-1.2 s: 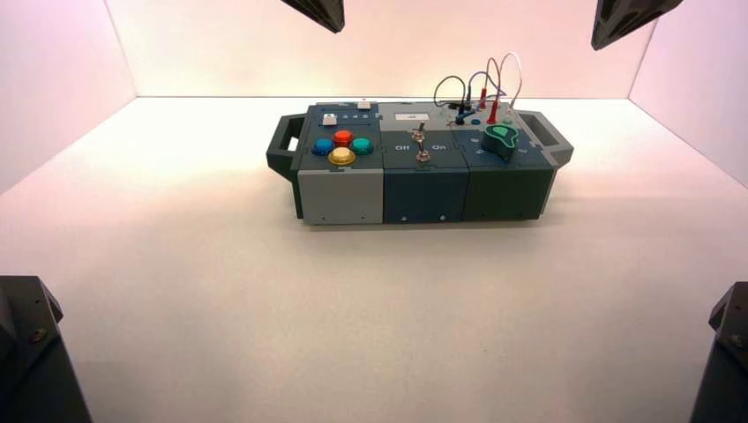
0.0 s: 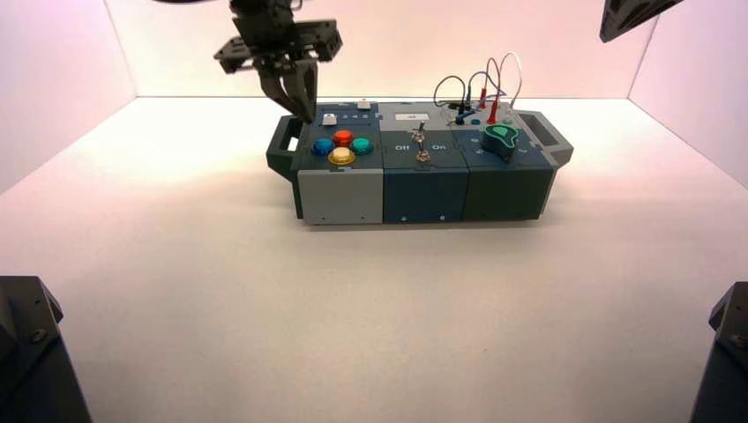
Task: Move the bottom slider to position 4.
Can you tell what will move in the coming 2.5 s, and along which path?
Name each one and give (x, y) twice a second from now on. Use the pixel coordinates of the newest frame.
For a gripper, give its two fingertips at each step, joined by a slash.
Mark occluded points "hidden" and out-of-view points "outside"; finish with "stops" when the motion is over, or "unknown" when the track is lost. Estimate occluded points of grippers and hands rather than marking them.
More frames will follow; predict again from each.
white slider knob: (330, 119) (333, 119) (337, 119) (345, 119) (354, 119) (354, 119)
robot's left gripper: (312, 107)/(313, 107) (317, 107)/(317, 107) (328, 101)/(328, 101) (338, 107)/(338, 107) (351, 104)/(351, 104) (344, 85)/(344, 85)

